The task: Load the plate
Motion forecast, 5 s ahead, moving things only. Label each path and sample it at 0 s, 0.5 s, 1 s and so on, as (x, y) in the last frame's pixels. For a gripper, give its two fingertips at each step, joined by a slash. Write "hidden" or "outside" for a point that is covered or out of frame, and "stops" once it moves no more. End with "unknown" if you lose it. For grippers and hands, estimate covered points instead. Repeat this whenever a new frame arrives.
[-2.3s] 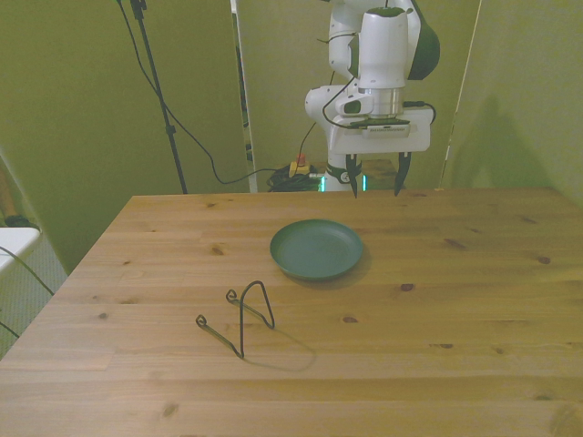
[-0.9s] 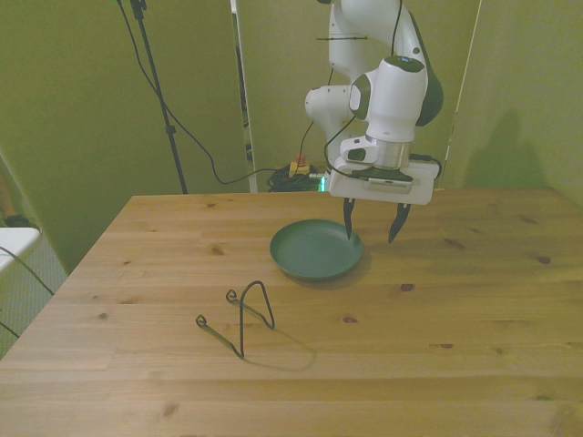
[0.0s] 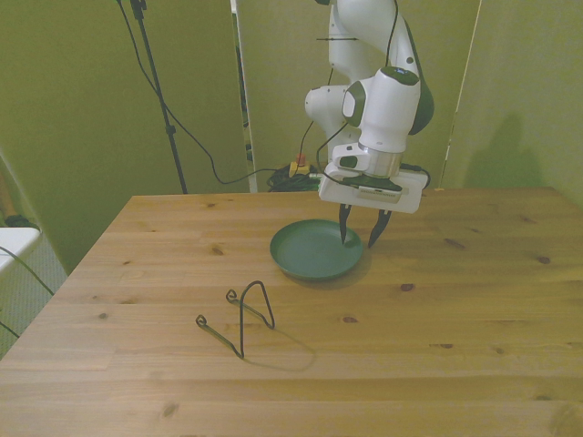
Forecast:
green plate: (316, 249) (316, 247) (315, 245) (319, 229) (330, 192) (291, 182) (246, 210) (229, 227) (219, 239) (220, 243) (212, 233)
robot gripper: (343, 244)/(369, 248) (349, 242)/(366, 244) (355, 240)/(363, 241) (362, 218)/(365, 219) (372, 166)/(376, 169) (334, 153)/(337, 155) (290, 182)/(294, 184) (276, 198)/(281, 201) (269, 210)/(274, 213) (273, 212)/(277, 216) (260, 200)/(265, 203)

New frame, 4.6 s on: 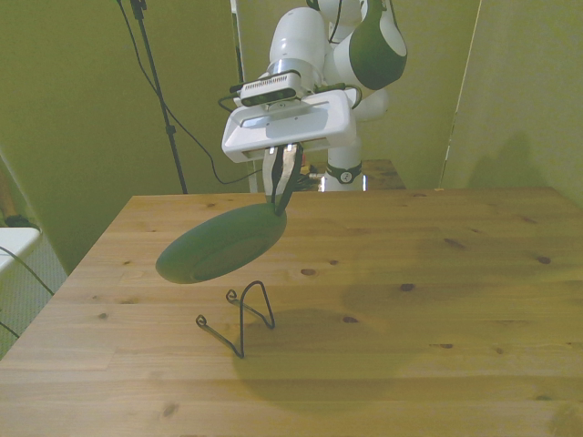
green plate: (221, 243) (210, 230) (200, 261) (208, 265) (209, 275) (211, 282) (213, 283) (215, 283) (215, 283) (214, 281) (208, 279)
robot gripper: (274, 212)/(279, 216) (257, 197)/(261, 200) (237, 227)/(242, 229) (243, 227)/(248, 229) (242, 238)/(247, 240) (241, 247)/(246, 249) (242, 246)/(247, 249) (244, 244)/(249, 246) (242, 242)/(248, 245) (239, 239)/(244, 242) (232, 240)/(237, 242)

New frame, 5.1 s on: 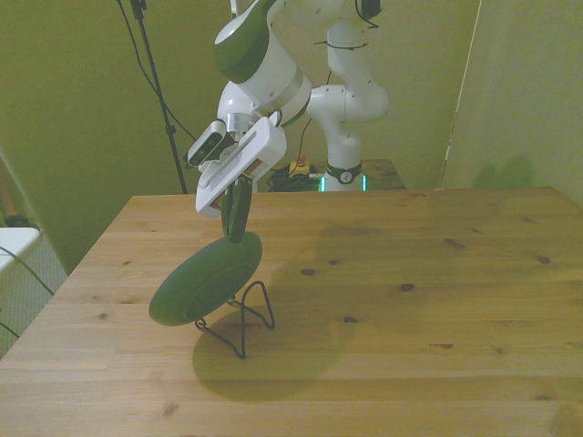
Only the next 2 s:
green plate: (206, 279) (208, 279) (217, 283) (225, 287) (234, 291)

